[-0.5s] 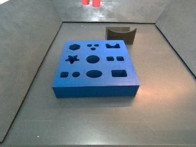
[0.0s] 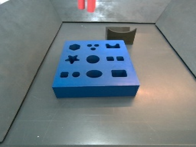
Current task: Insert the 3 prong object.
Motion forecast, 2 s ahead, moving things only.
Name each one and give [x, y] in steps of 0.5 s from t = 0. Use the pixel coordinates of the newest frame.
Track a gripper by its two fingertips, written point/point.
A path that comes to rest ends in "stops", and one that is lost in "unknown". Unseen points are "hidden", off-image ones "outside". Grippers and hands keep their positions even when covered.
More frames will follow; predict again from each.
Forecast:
red three-prong peg: [87, 2] [84, 8] [89, 19] [95, 27] [94, 30]
gripper: outside outside [95, 20]/[84, 17] [99, 27]/[89, 24] [98, 31]/[89, 28]

